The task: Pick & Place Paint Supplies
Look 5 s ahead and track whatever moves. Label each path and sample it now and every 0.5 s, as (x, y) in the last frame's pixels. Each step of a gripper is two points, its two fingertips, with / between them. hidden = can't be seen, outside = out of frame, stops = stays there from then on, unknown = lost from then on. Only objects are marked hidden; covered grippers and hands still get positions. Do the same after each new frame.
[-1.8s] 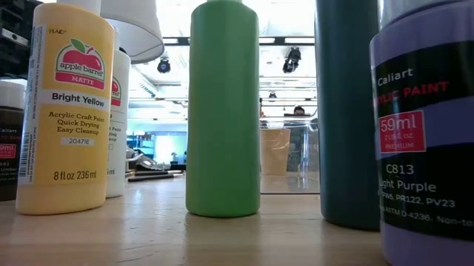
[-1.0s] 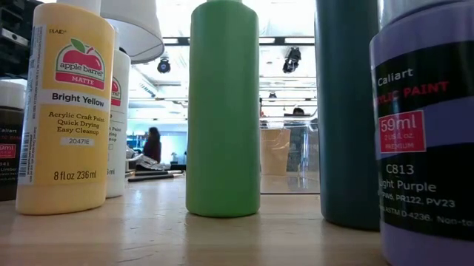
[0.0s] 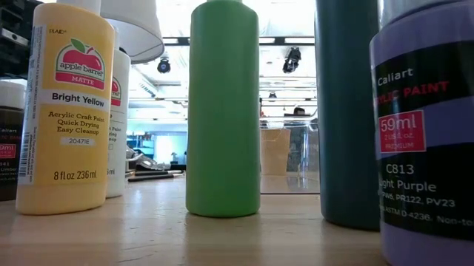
gray paint bottle with black label: hidden hidden (286, 97) (286, 135) (287, 147) stops
right gripper: outside outside (287, 74)/(293, 78) (283, 113)/(290, 116) (283, 131)/(290, 131) (284, 125)/(290, 128) outside outside outside outside outside

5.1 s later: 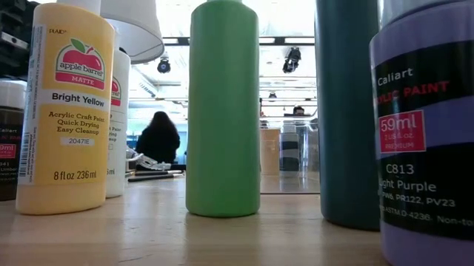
pink paint bottle with black label: hidden hidden hidden hidden (292, 42) (279, 75) (268, 107) (266, 126) (267, 138) (268, 148) (266, 148)
right gripper: outside outside outside outside (286, 16)/(303, 18) (271, 50)/(288, 50) (258, 85)/(276, 83) (256, 108)/(272, 105) (257, 119)/(273, 117) (258, 129)/(275, 128) (251, 112)/(269, 117)

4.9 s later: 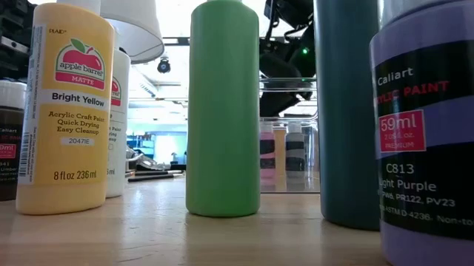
right gripper: (250, 115)/(270, 120) (252, 89)/(264, 99) outside outside outside outside outside outside outside outside outside

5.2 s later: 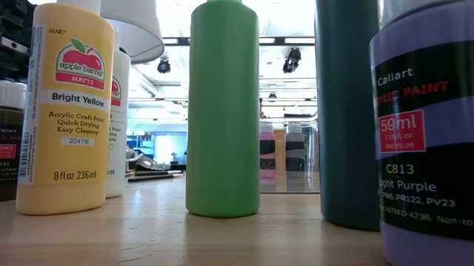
orange paint bottle with black label: hidden hidden hidden hidden hidden hidden hidden (293, 35) (275, 54) (264, 63) (263, 61)
right gripper: outside outside outside outside outside outside outside (321, 31)/(323, 38) (302, 52)/(301, 59) (289, 55)/(287, 64) (289, 40)/(286, 52)

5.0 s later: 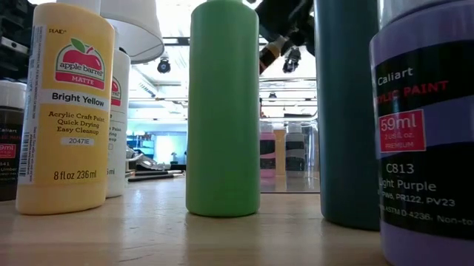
orange paint bottle with black label: (263, 61) (300, 47) (316, 19) (283, 21) (250, 22) (227, 21) (215, 7) hidden hidden (207, 1) (207, 1)
right gripper: (289, 40)/(286, 52) (328, 41)/(329, 50) (342, 23)/(343, 29) (308, 29)/(309, 25) (275, 36)/(274, 21) (254, 37)/(253, 20) (245, 18)/(242, 6) outside outside (244, 3)/(236, 0) (244, 4)/(236, 0)

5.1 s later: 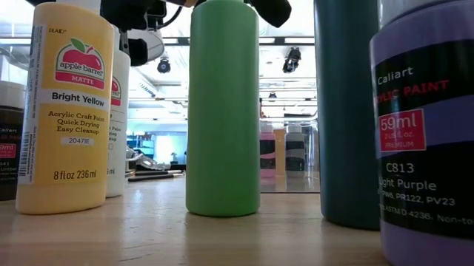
orange paint bottle with black label: (207, 1) hidden (185, 19) hidden hidden hidden hidden hidden hidden hidden hidden
right gripper: (244, 4)/(236, 0) (247, 27)/(244, 7) (286, 33)/(278, 30) outside outside outside outside outside outside outside outside
left gripper: (203, 0)/(199, 6) outside (204, 15)/(199, 33) outside outside outside outside outside outside outside outside

